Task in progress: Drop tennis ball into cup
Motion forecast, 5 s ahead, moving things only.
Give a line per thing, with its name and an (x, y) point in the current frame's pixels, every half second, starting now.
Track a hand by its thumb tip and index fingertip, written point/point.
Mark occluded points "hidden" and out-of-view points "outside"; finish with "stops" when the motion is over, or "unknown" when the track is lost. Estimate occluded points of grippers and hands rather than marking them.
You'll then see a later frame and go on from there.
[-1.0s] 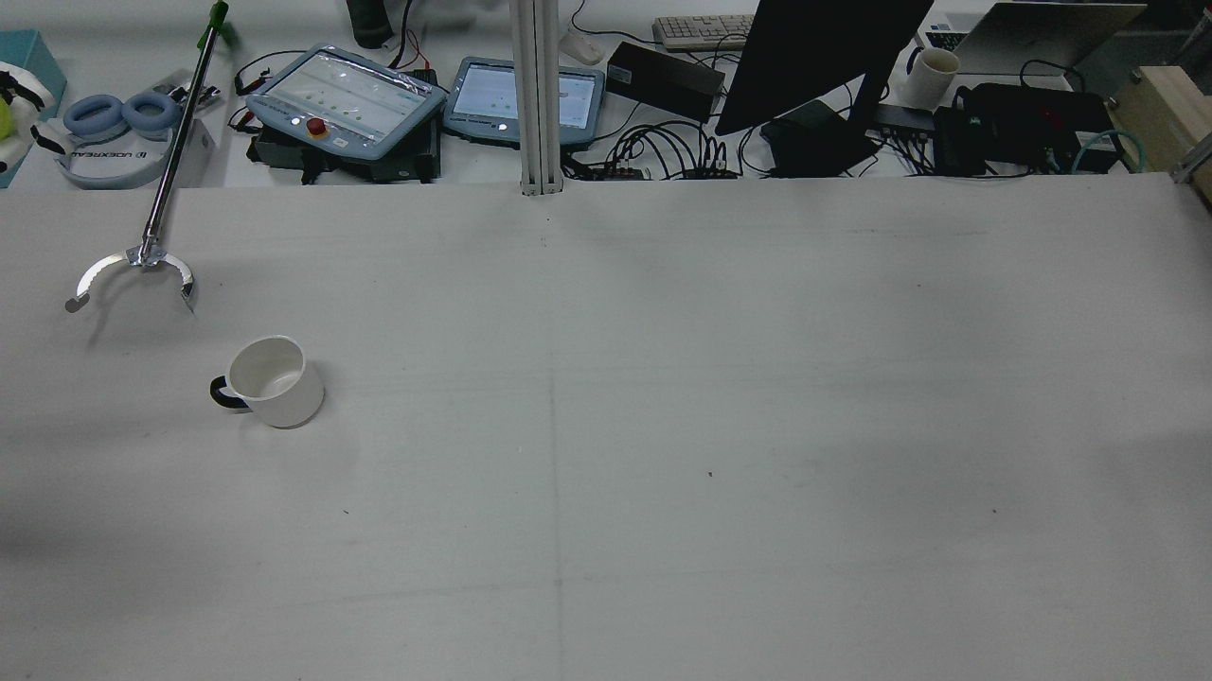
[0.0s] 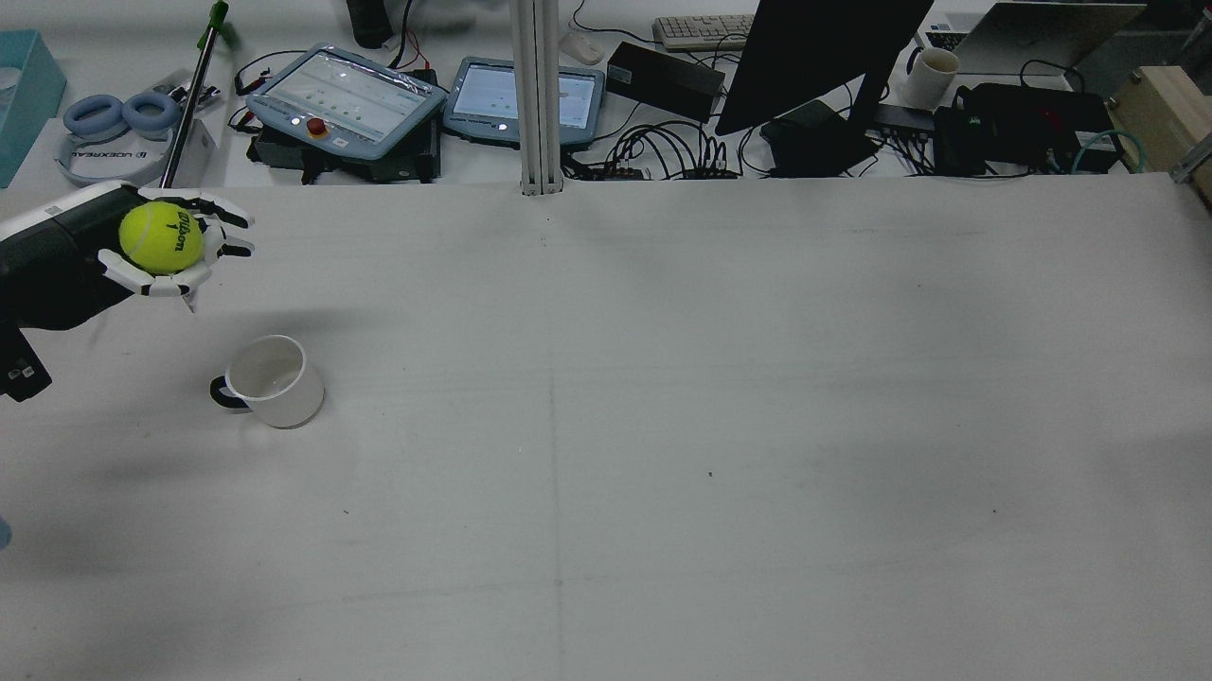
yellow tennis ball: (161, 236) (180, 253) (182, 251) (183, 244) (183, 238) (184, 234) (186, 229) (182, 227) (180, 227) (223, 272) (271, 382)
five-fingered robot hand: (189, 289)/(248, 223) (206, 300)/(276, 226) (230, 285)/(266, 192) (230, 278)/(258, 180) (223, 265)/(261, 177) (216, 253)/(264, 177) (201, 233)/(265, 174) (194, 228)/(263, 174) (187, 223)/(261, 174) (180, 208)/(261, 172) (180, 204)/(253, 165)

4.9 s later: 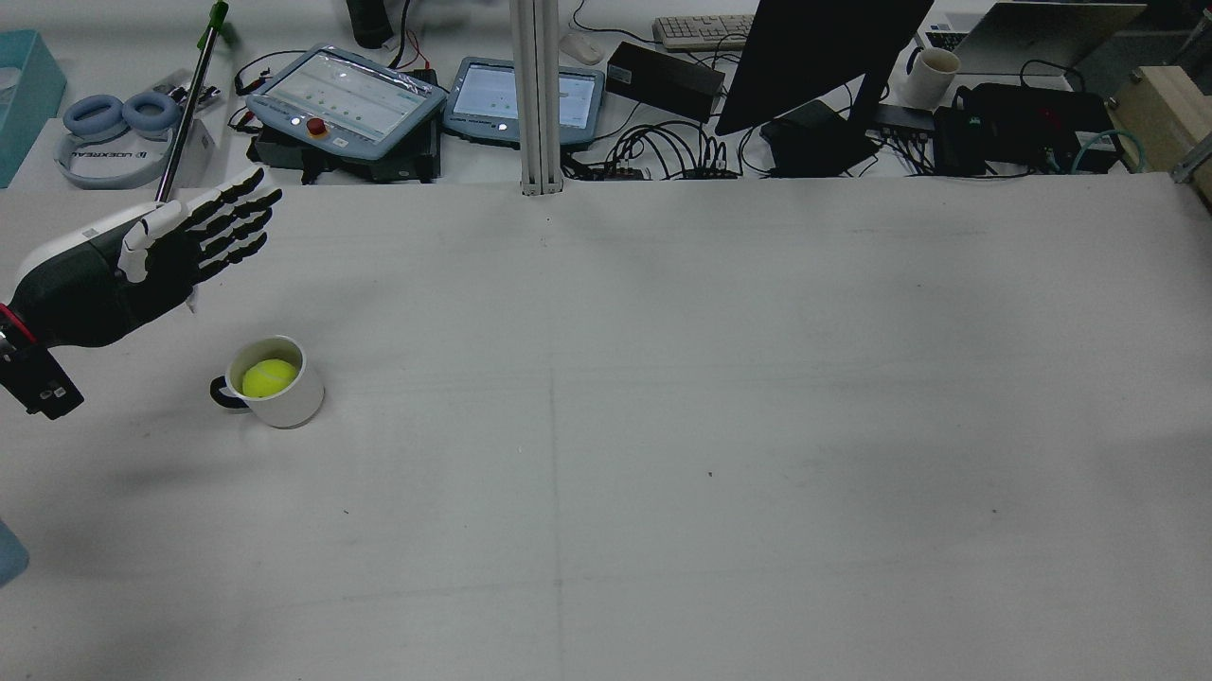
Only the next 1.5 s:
five-fingered robot hand: (187, 210)/(261, 172) (118, 152)/(184, 105) outside outside

